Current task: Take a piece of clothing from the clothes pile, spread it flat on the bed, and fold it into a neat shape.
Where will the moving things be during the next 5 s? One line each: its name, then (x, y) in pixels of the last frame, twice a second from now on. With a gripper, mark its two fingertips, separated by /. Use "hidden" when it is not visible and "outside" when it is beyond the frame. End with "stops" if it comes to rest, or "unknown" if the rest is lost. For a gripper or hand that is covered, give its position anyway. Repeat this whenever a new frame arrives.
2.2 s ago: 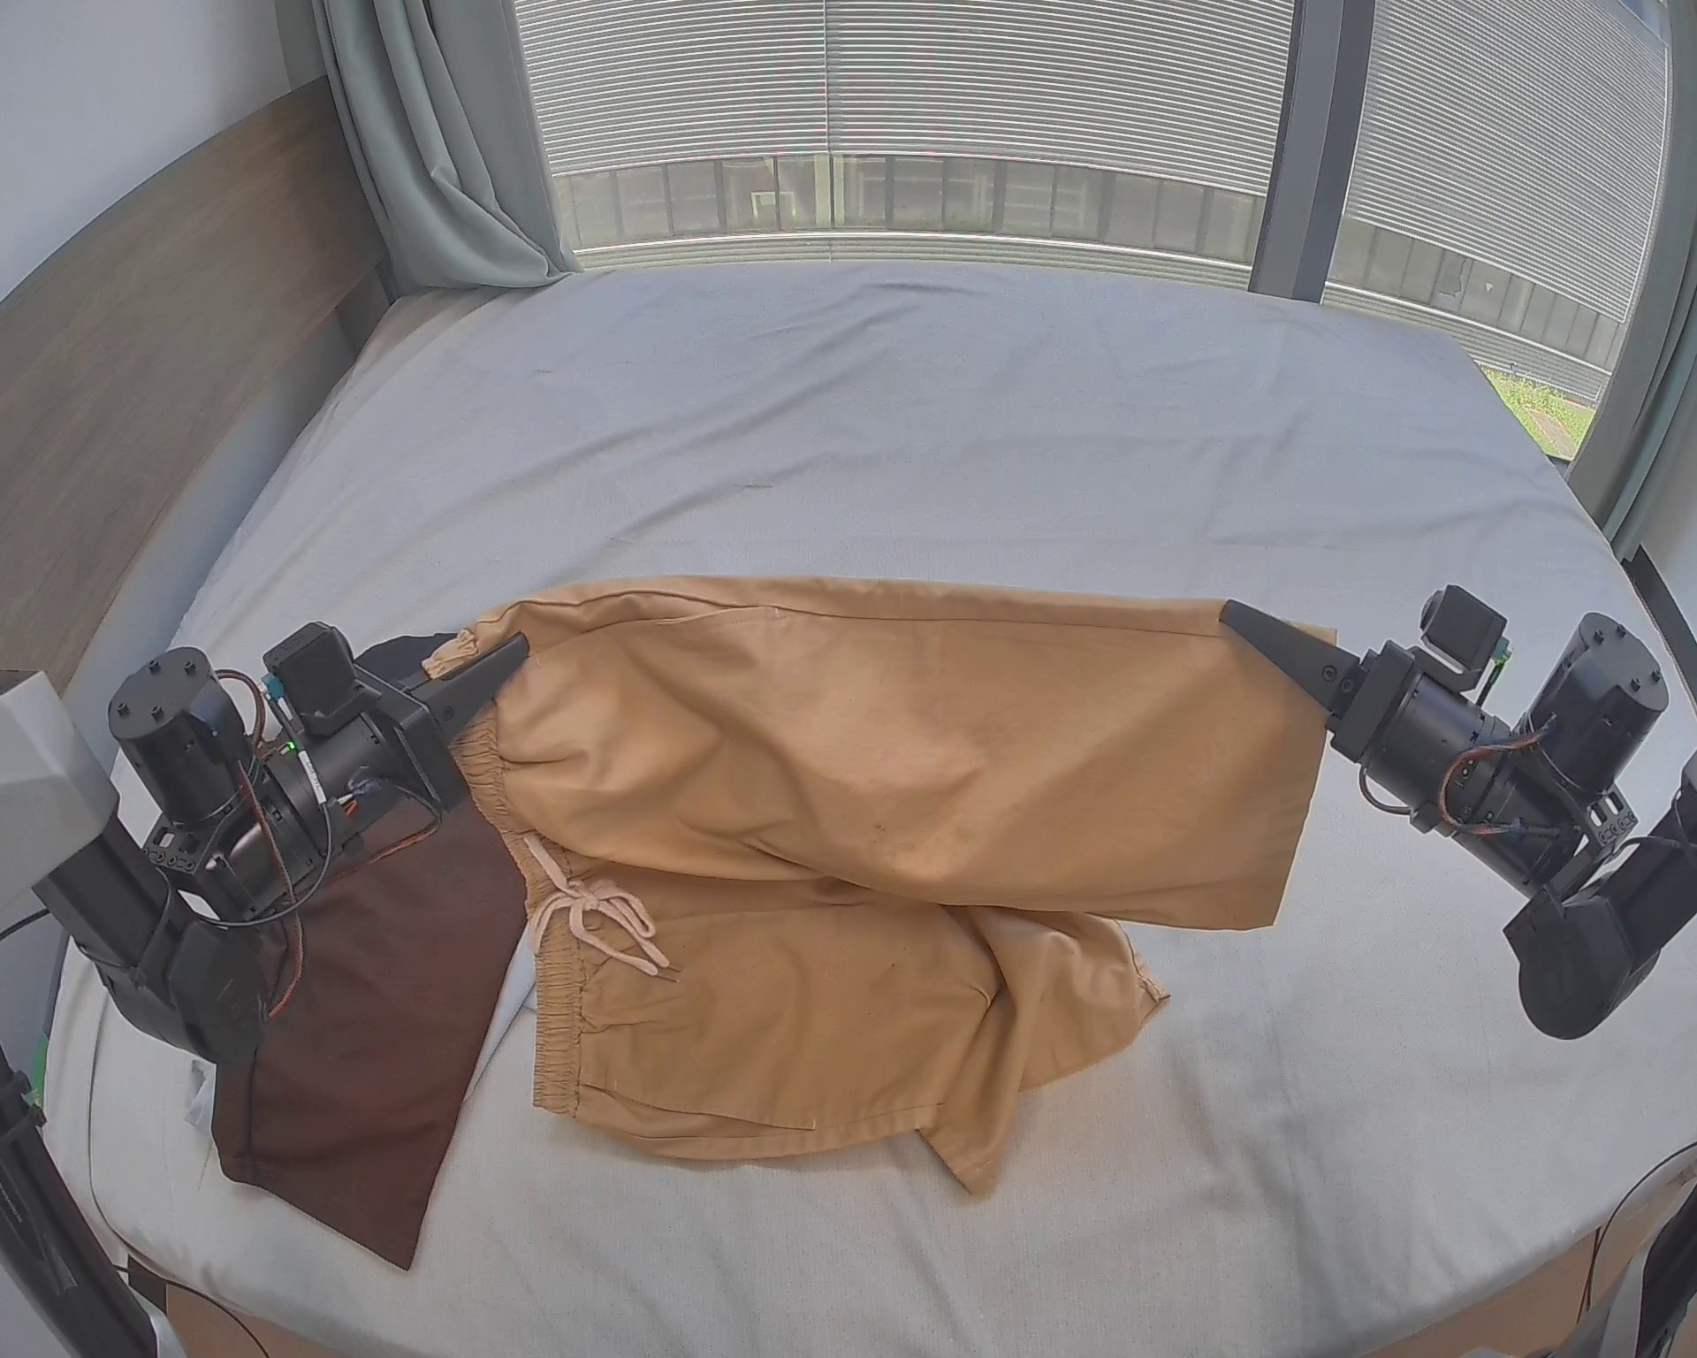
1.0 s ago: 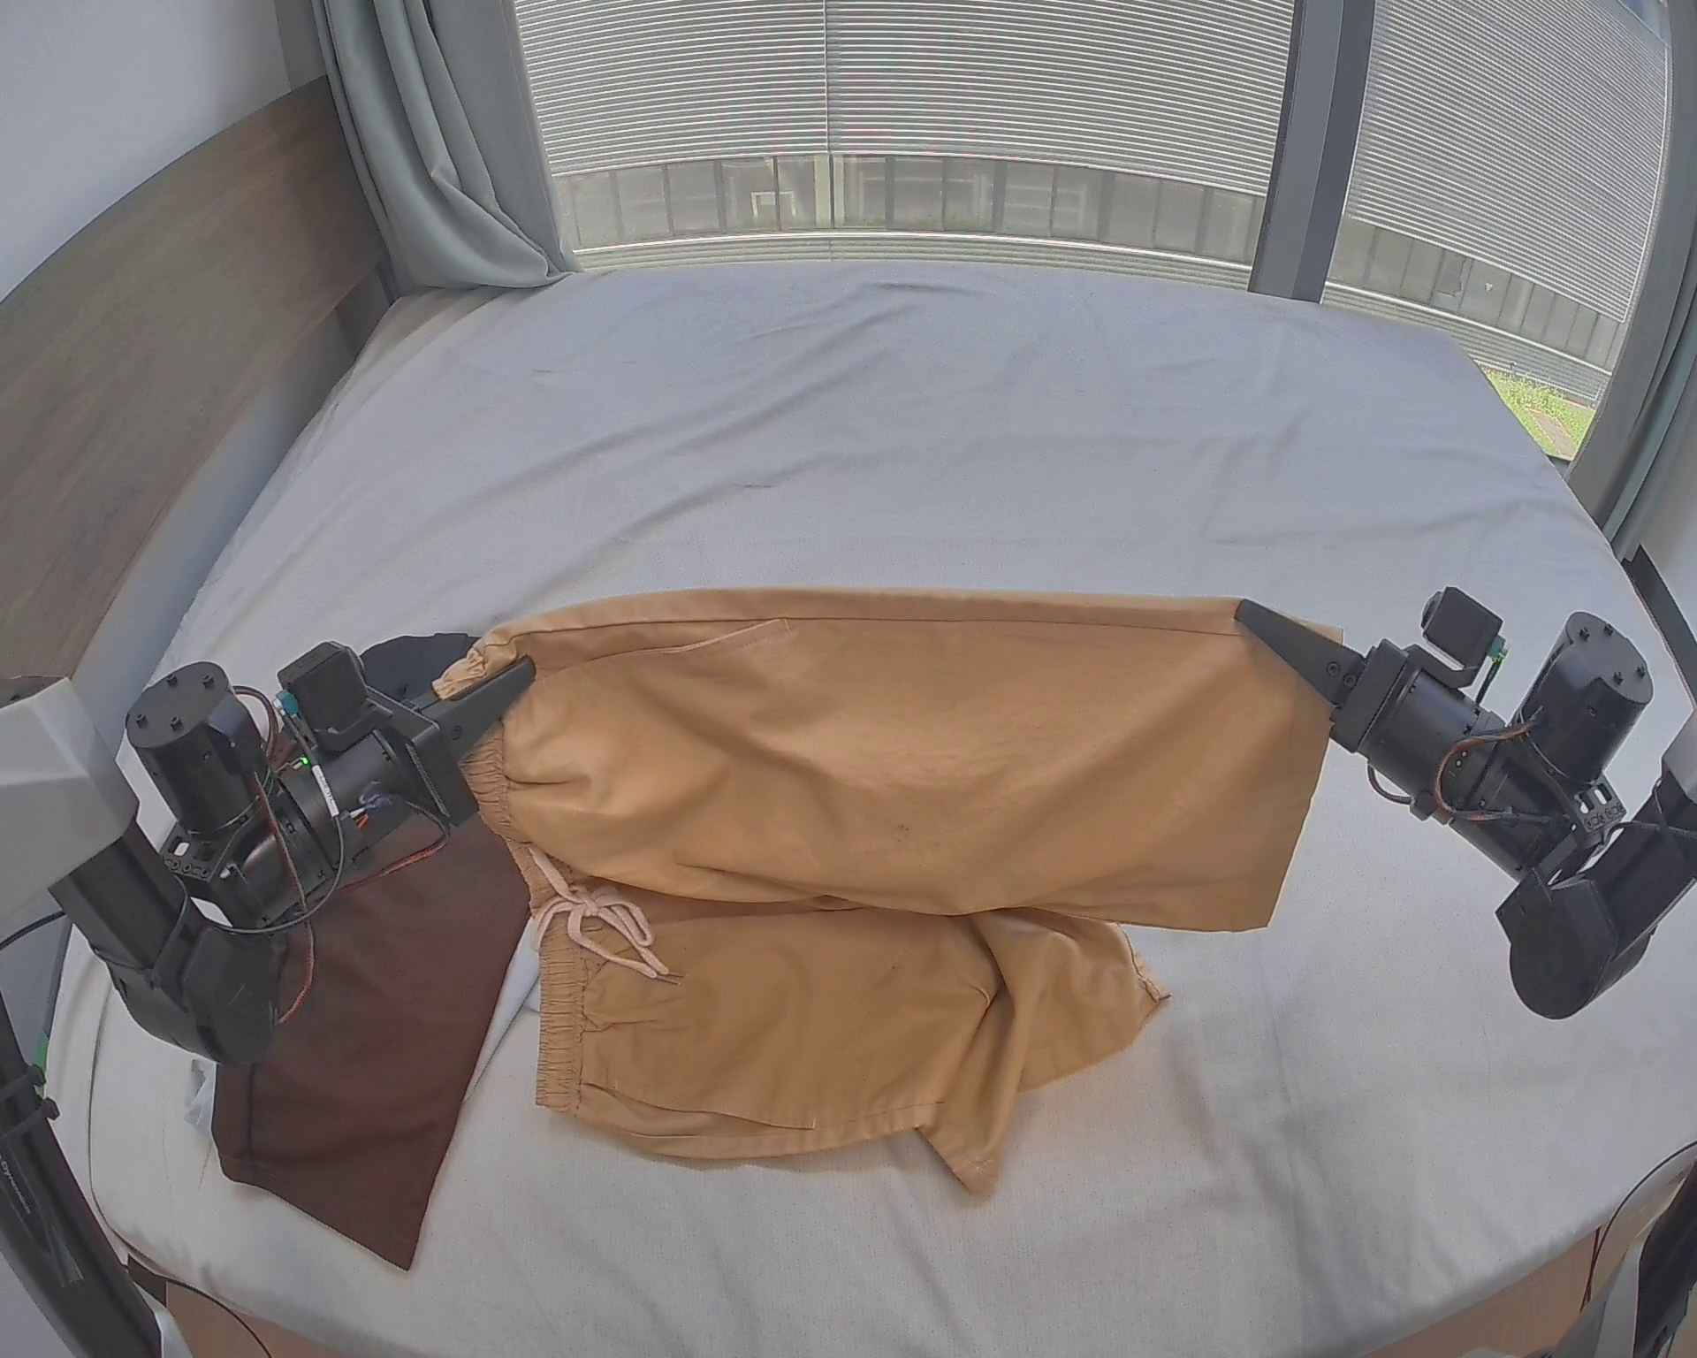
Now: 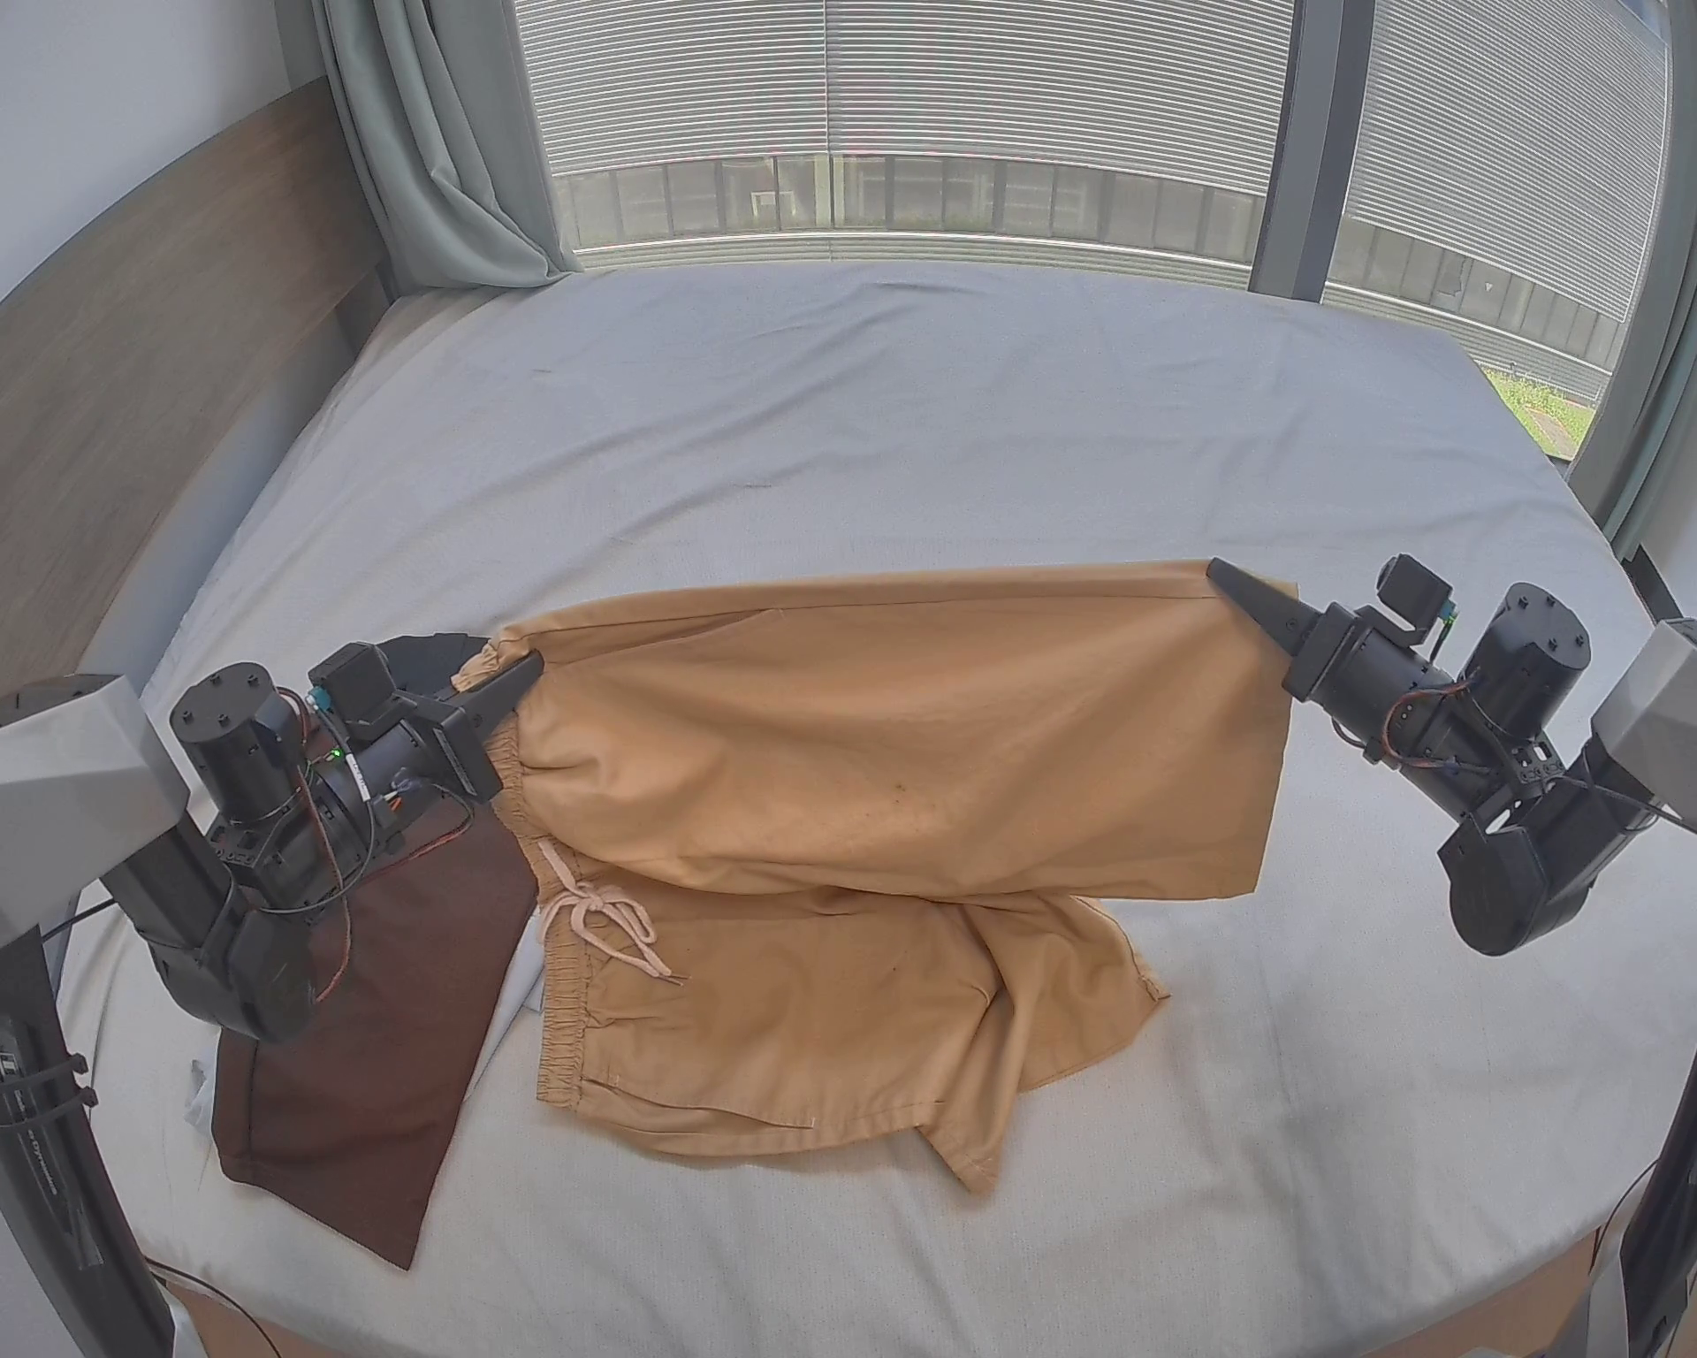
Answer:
tan drawstring shorts: (859, 833) (856, 828) (856, 828) (851, 833) (838, 854) (830, 867) stops
robot's left gripper: (529, 663)/(534, 663) (541, 644)/(546, 644) (561, 641)/(565, 641) (565, 642)/(570, 641) (565, 650)/(571, 648) (551, 692)/(613, 661) (512, 777)/(585, 763) (475, 854)/(532, 878) (462, 887)/(522, 923) (472, 905)/(536, 961) (476, 914)/(538, 968)
robot's right gripper: (1220, 560)/(1222, 561) (1183, 543)/(1185, 544) (1169, 536)/(1172, 537) (1143, 546)/(1146, 546) (1129, 548)/(1137, 550) (1108, 586)/(1164, 600) (1127, 681)/(1187, 692) (1144, 781)/(1207, 783) (1145, 794)/(1208, 795) (1133, 830)/(1199, 831) (1122, 906)/(1188, 908)

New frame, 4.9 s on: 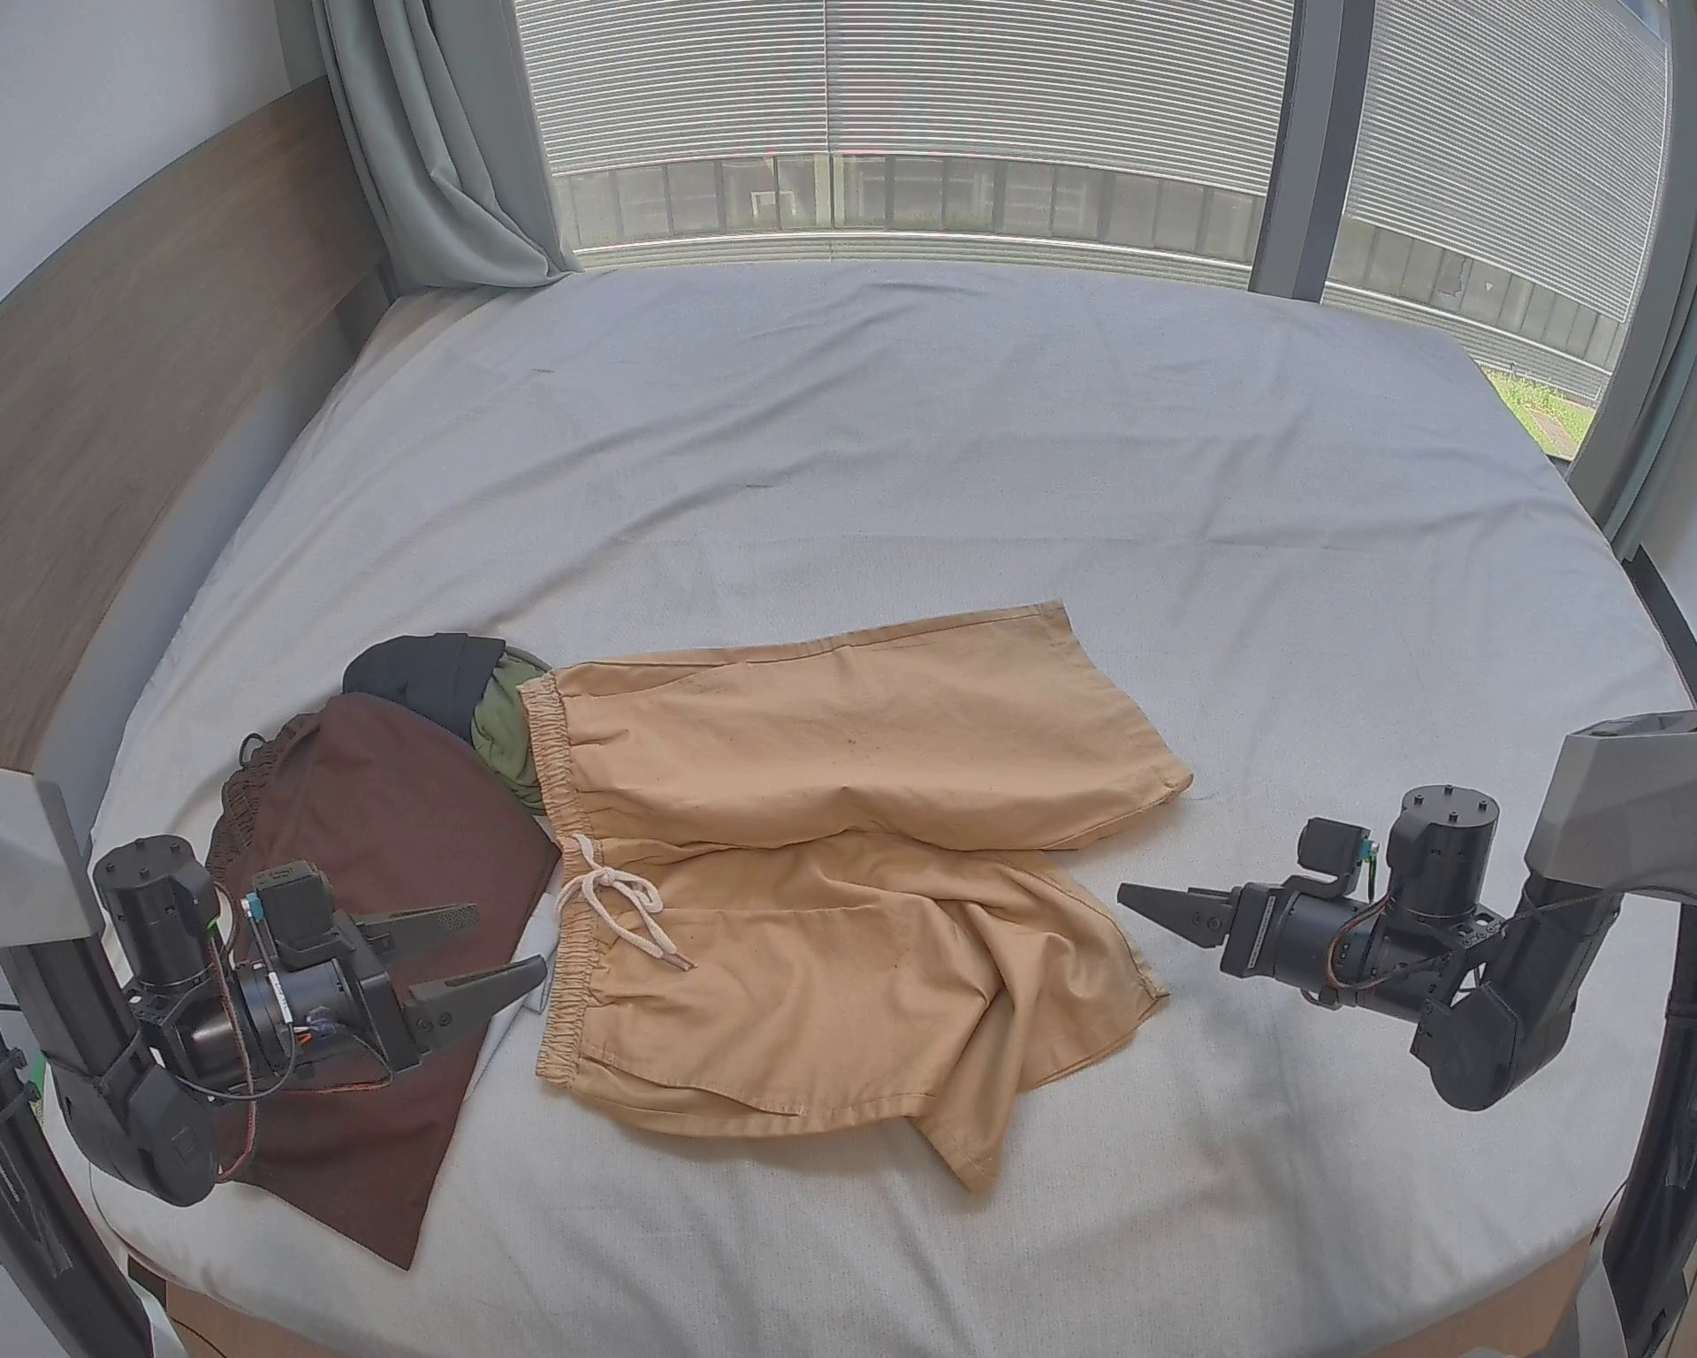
robot's left gripper: (476, 914)/(539, 968) (476, 916)/(539, 970) (477, 917)/(540, 971) (478, 918)/(540, 972) (479, 919)/(542, 974) (481, 921)/(543, 976) (482, 924)/(544, 979) (481, 923)/(544, 978) (482, 924)/(544, 979) (484, 937)/(545, 992) (489, 957)/(549, 1008)
robot's right gripper: (1124, 887)/(1191, 890) (1147, 963)/(1155, 964) (1136, 980)/(1181, 979) (1112, 973)/(1179, 974) (1135, 984)/(1139, 985) (1175, 918)/(1178, 919) (1193, 836)/(1196, 836) (1190, 788)/(1193, 789) (1145, 816)/(1205, 829) (1148, 920)/(1219, 916) (1153, 1007)/(1227, 988)

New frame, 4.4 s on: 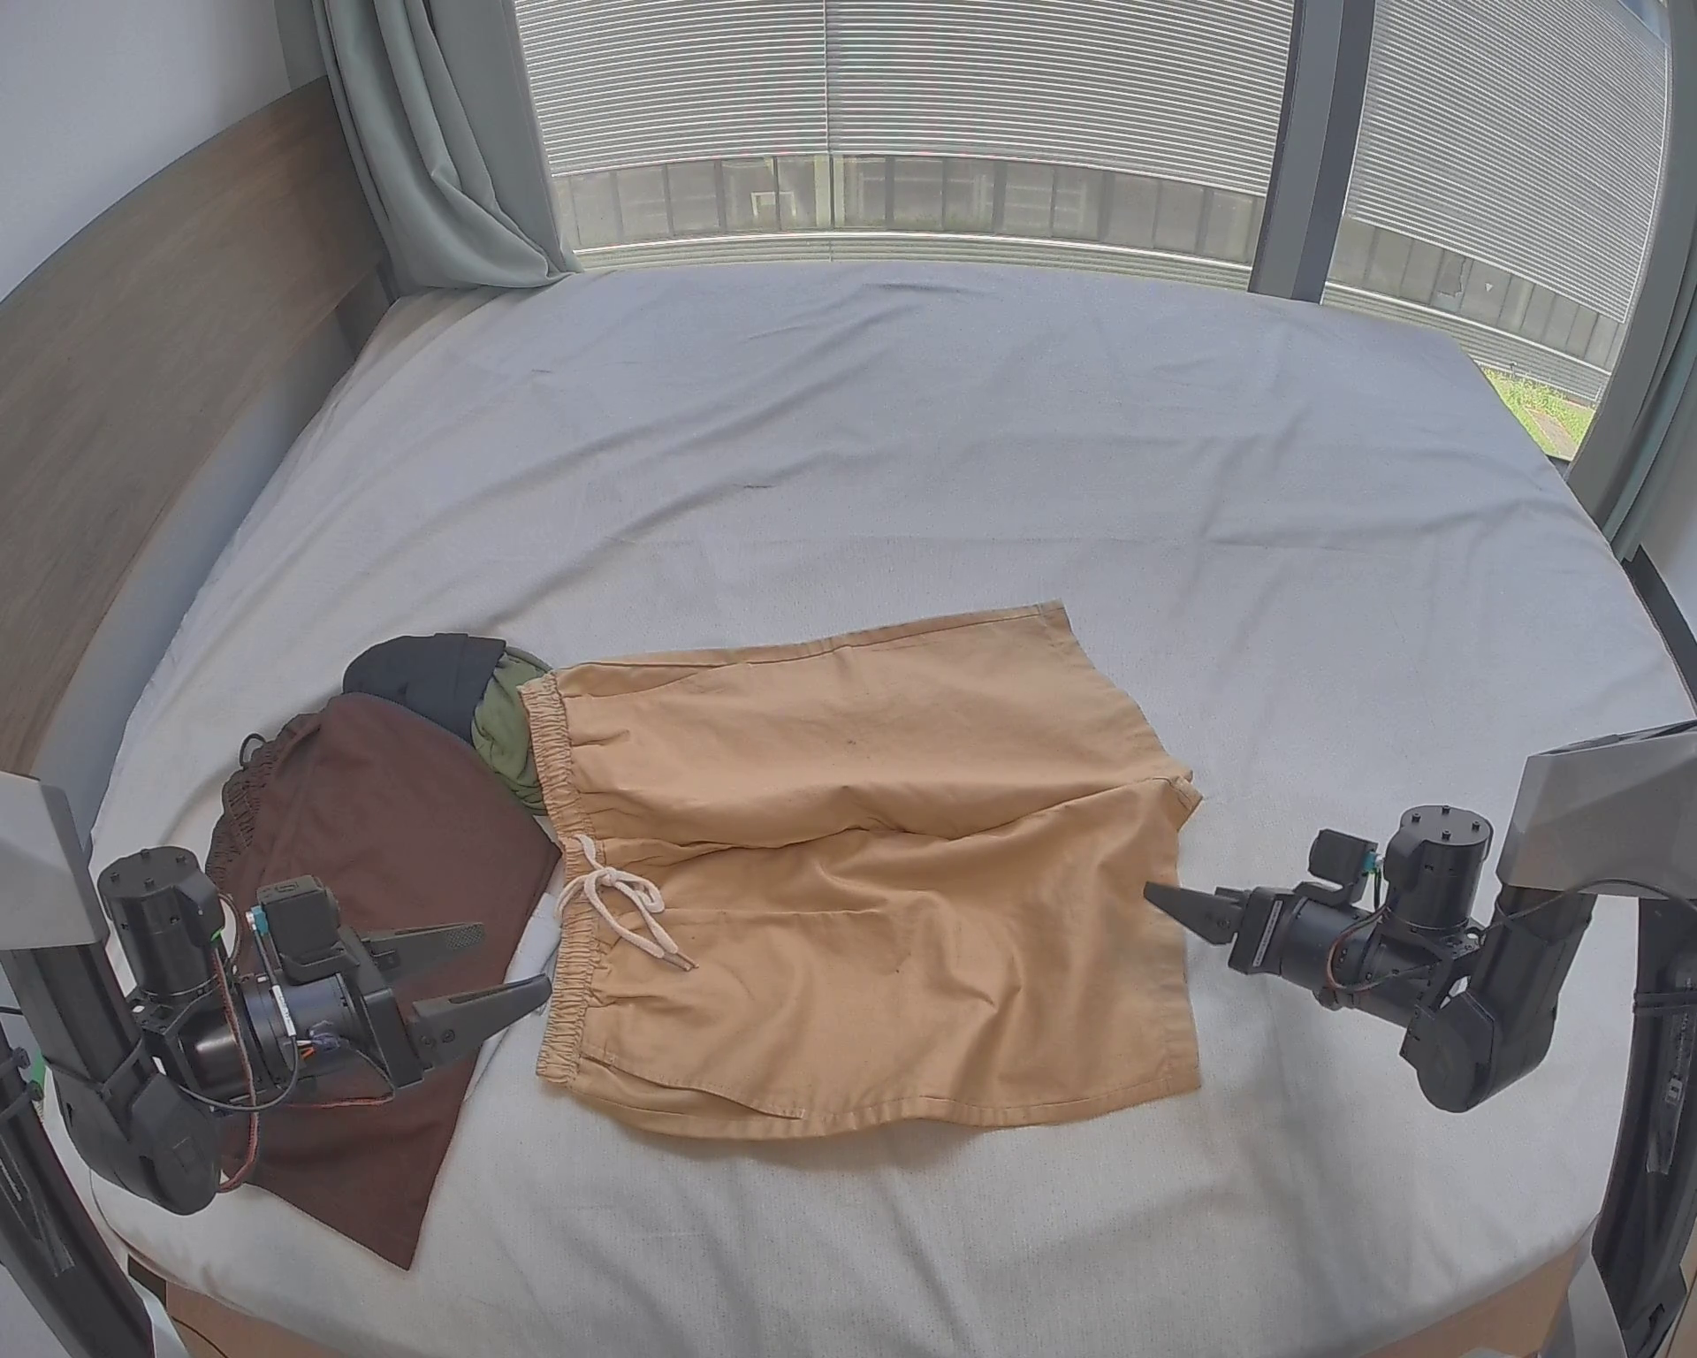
robot's left gripper: (483, 933)/(544, 987) (487, 949)/(547, 1002) (499, 1012)/(556, 1049) (513, 1063)/(567, 1088) (531, 1071)/(584, 1085) (551, 1055)/(608, 1066) (576, 1062)/(580, 1062) stops
robot's right gripper: (1149, 885)/(1218, 889) (1155, 1004)/(1229, 987) (1149, 1008)/(1222, 989) (1150, 1004)/(1223, 985) (1149, 1002)/(1222, 983) (1151, 997)/(1223, 977) (1150, 1014)/(1222, 992) (1146, 1048)/(1217, 1024) (1137, 1067)/(1207, 1043) (1116, 1077)/(1184, 1051) (1149, 1071)/(1153, 1070)

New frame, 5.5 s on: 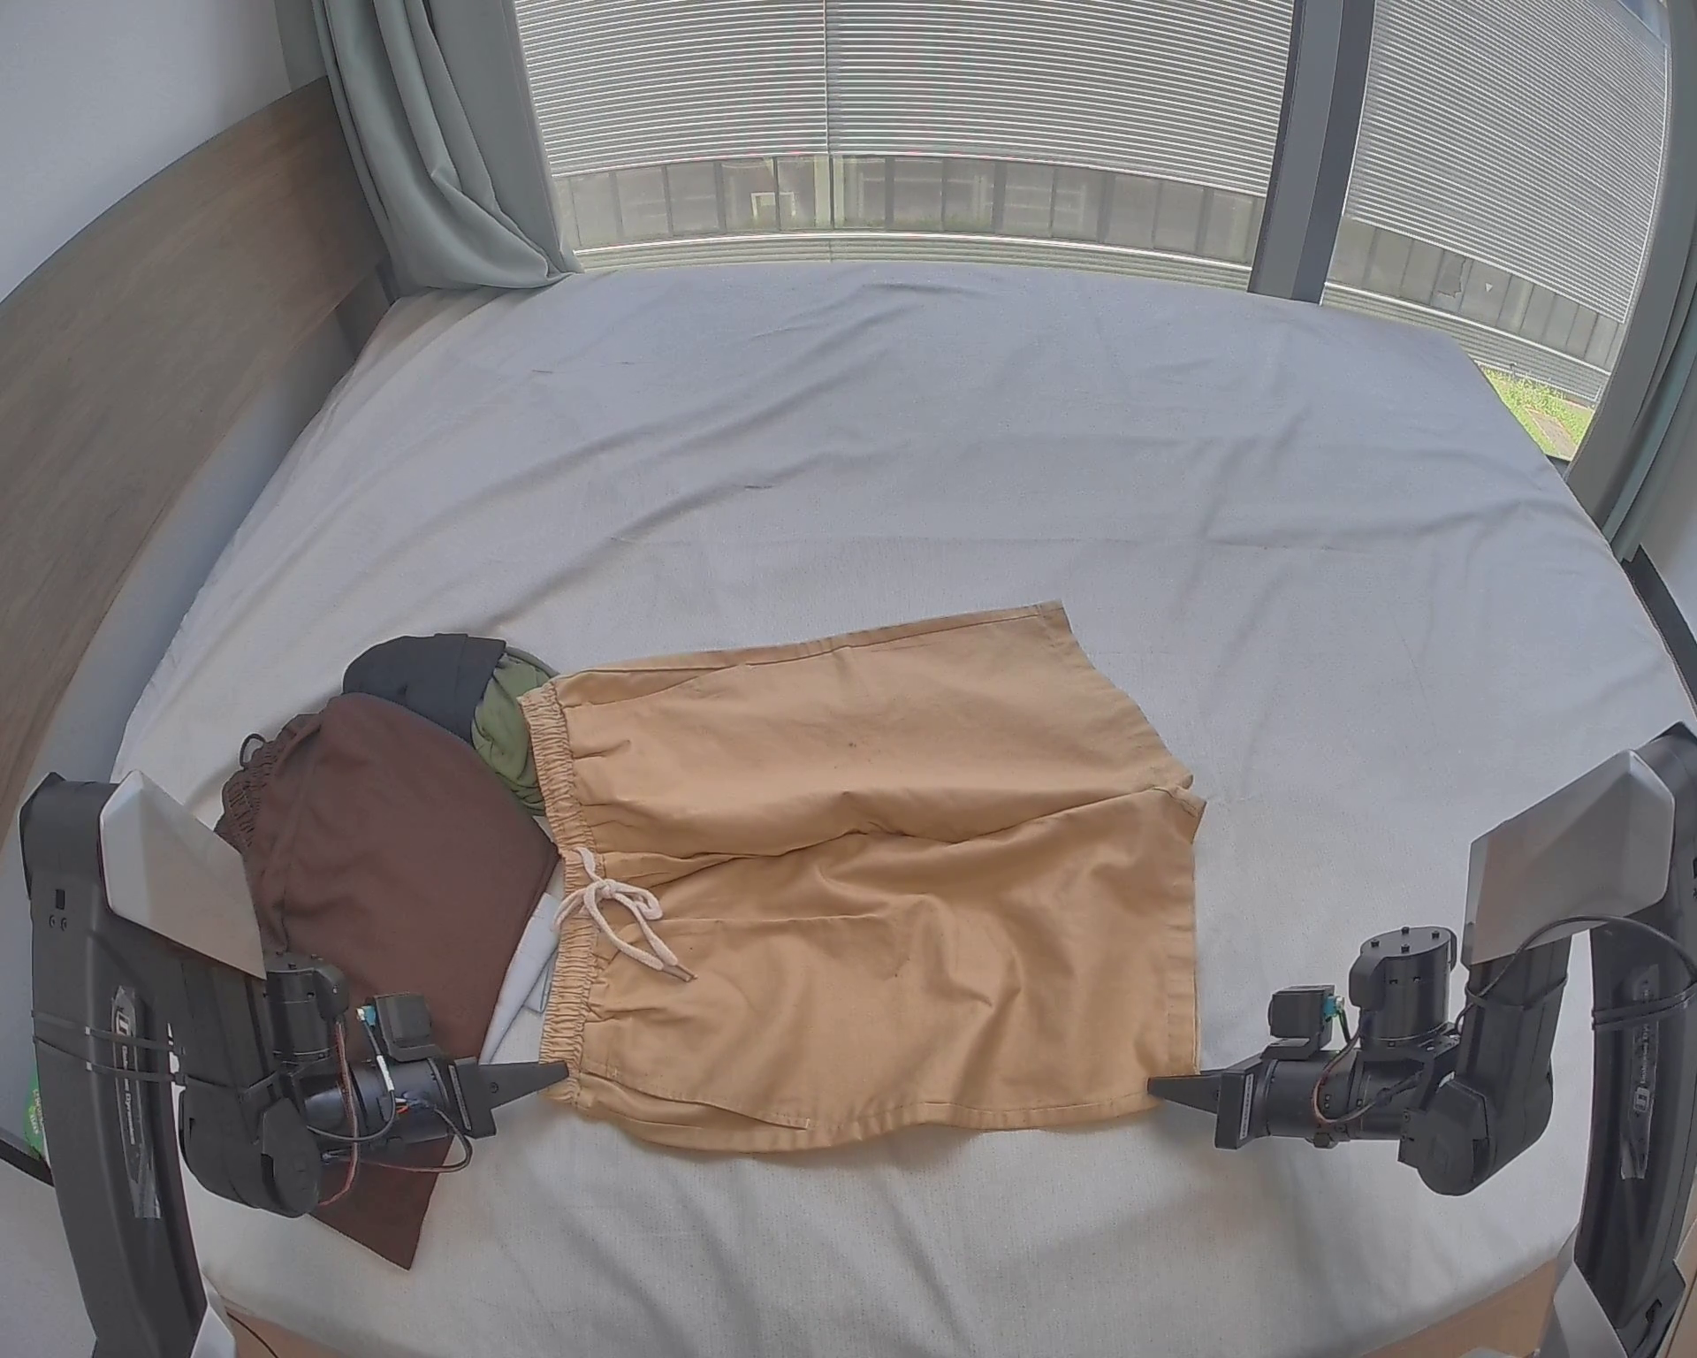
tan drawstring shorts: (867, 878) (872, 891) (874, 907) (878, 925) (880, 936) (879, 933) (876, 924) (873, 912) (872, 901) (870, 882) (863, 857)
robot's left gripper: (560, 1073)/(564, 1073) (555, 1090)/(559, 1090) (551, 1111)/(555, 1112) (547, 1157)/(551, 1159) (546, 1180)/(549, 1182) (549, 1153)/(552, 1155) (548, 1099)/(551, 1100) (545, 1076)/(548, 1077) (542, 1036)/(545, 1037) (527, 1001)/(530, 1002) (515, 967)/(518, 968)
robot's right gripper: (1151, 1081)/(1155, 1080) (1165, 1103)/(1169, 1102) (1177, 1125)/(1181, 1123) (1186, 1145)/(1190, 1142) (1193, 1163)/(1197, 1160) (1189, 1140)/(1193, 1136) (1188, 1065)/(1191, 1062) (1193, 1040)/(1197, 1036) (1201, 1011)/(1205, 1007) (1214, 970)/(1217, 967) (1217, 910)/(1220, 907)

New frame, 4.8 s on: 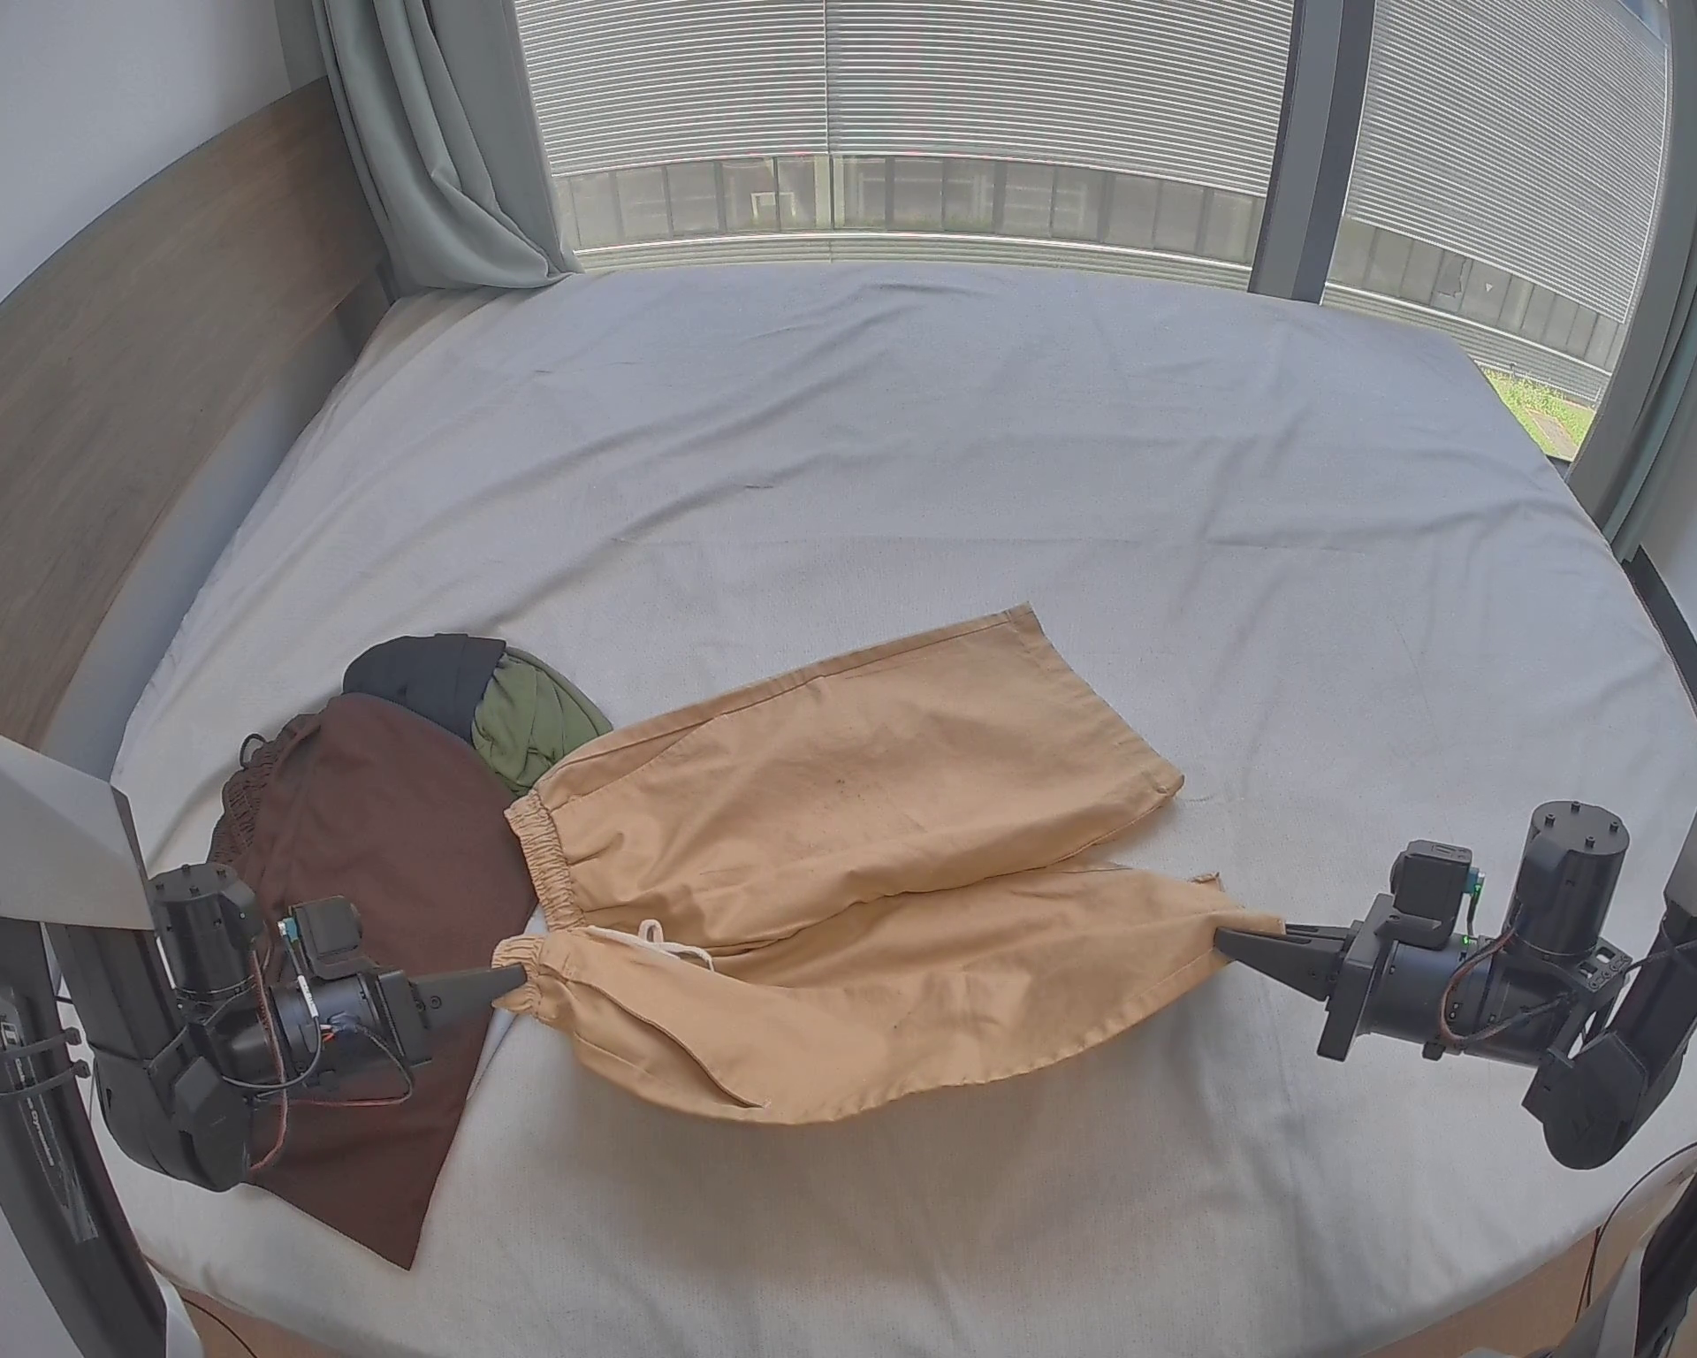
tan drawstring shorts: (867, 867) (856, 841) (850, 819) (851, 802) (862, 793) (864, 785) (867, 779) (867, 773) (865, 772) (859, 777) (849, 785)
robot's left gripper: (518, 975)/(521, 976) (499, 944)/(502, 945) (489, 920)/(492, 920) (489, 911)/(492, 910) (483, 884)/(486, 883) (485, 857)/(488, 856) (489, 837)/(492, 835) (498, 834)/(502, 831) (510, 837)/(513, 834) (523, 839)/(527, 837) (479, 826)/(530, 778)
robot's right gripper: (1219, 932)/(1222, 928) (1215, 875)/(1219, 872) (1201, 802)/(1205, 799) (1183, 693)/(1185, 693) (1175, 617)/(1178, 617) (1151, 578)/(1155, 579) (1139, 560)/(1142, 561) (1123, 533)/(1127, 534) (1103, 534)/(1107, 536) (1082, 557)/(1086, 558) (1043, 549)/(1106, 569)

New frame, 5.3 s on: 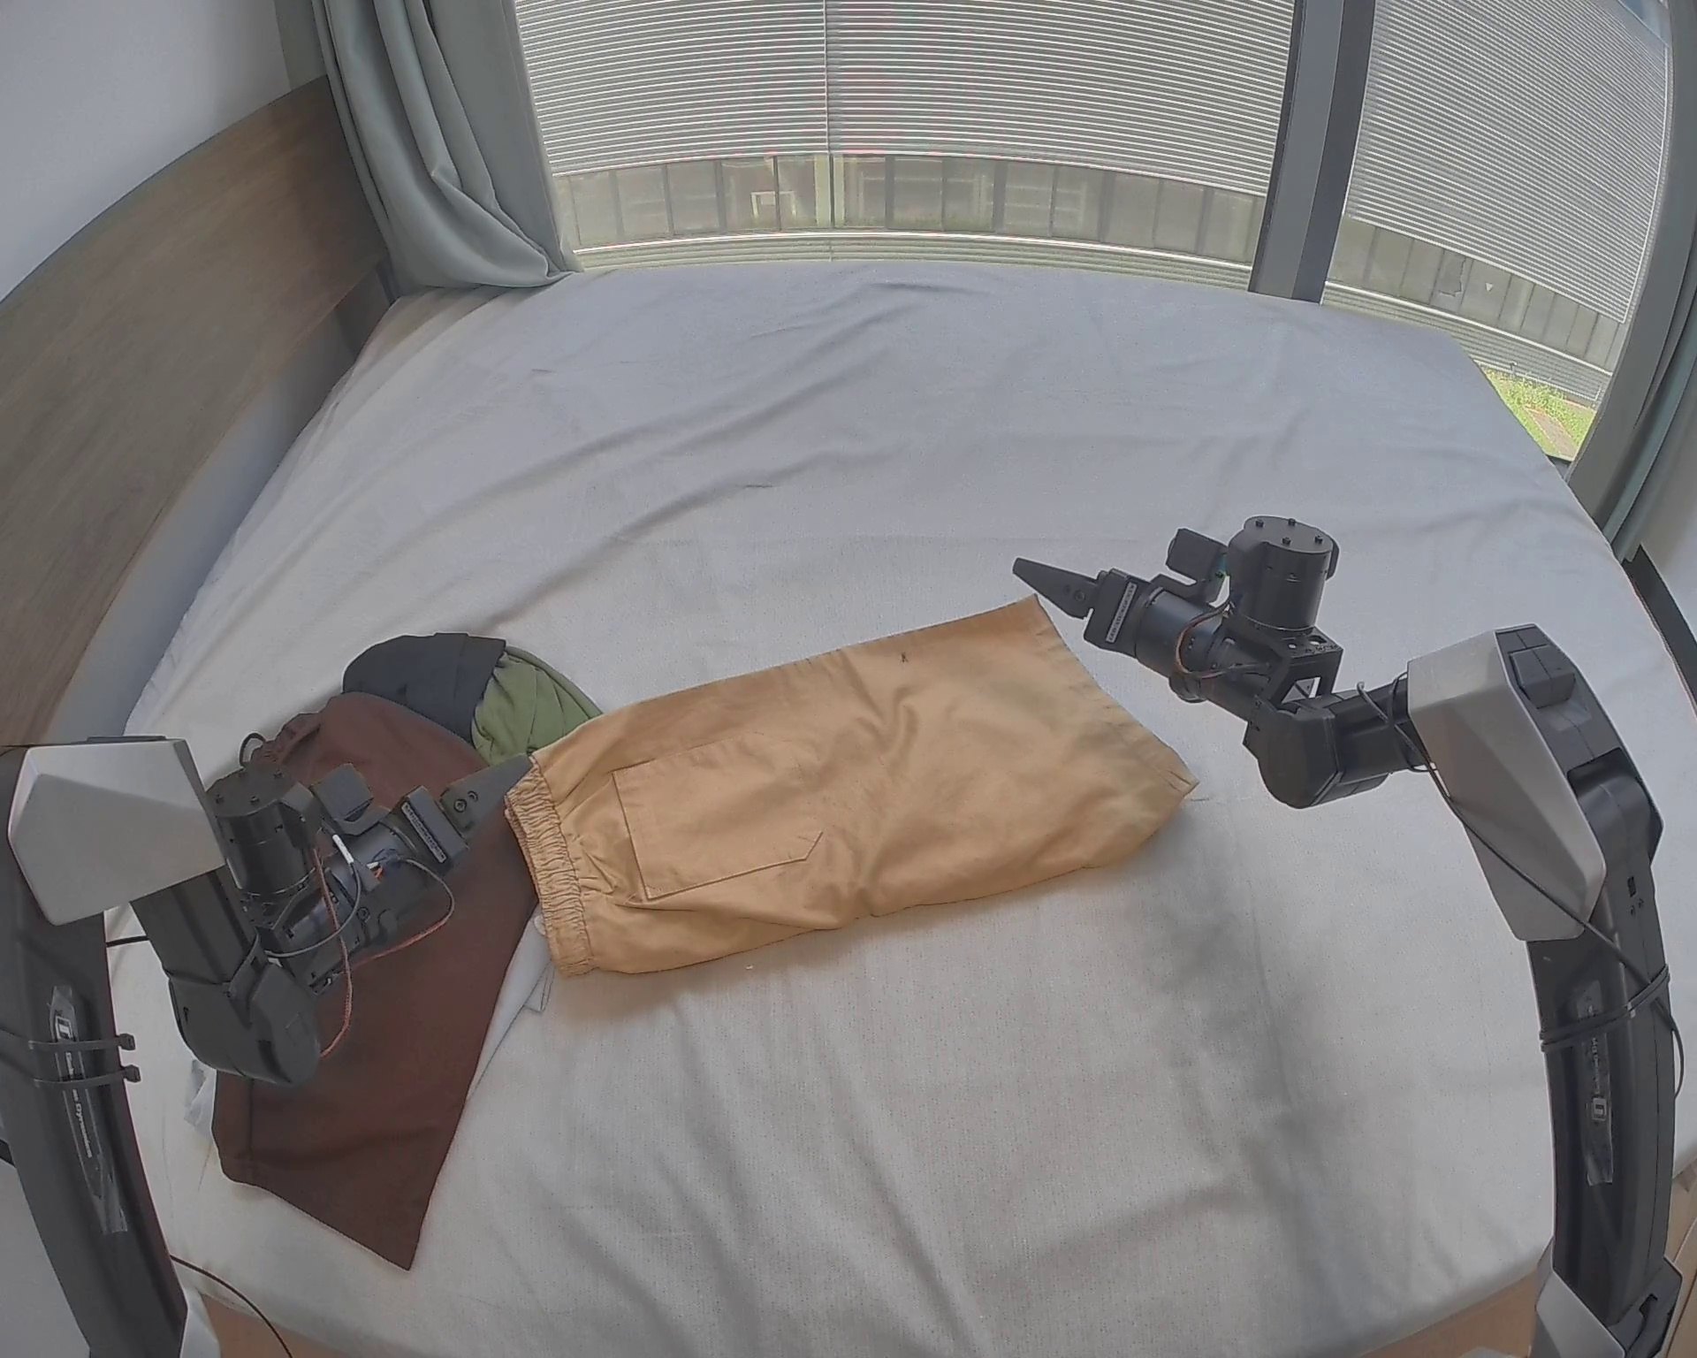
robot's left gripper: (474, 817)/(526, 767) (486, 816)/(537, 767) (493, 815)/(555, 786) (487, 821)/(564, 824) stops
robot's right gripper: (1020, 563)/(1092, 584) (1023, 629)/(1097, 650) (1051, 708)/(1122, 732) (1063, 757)/(1133, 778) (1059, 796)/(1129, 817) (1058, 830)/(1129, 850) (1042, 836)/(1111, 856) (981, 817)/(1047, 842) (956, 811)/(1020, 841) (952, 825)/(1009, 851) (987, 846)/(991, 848)

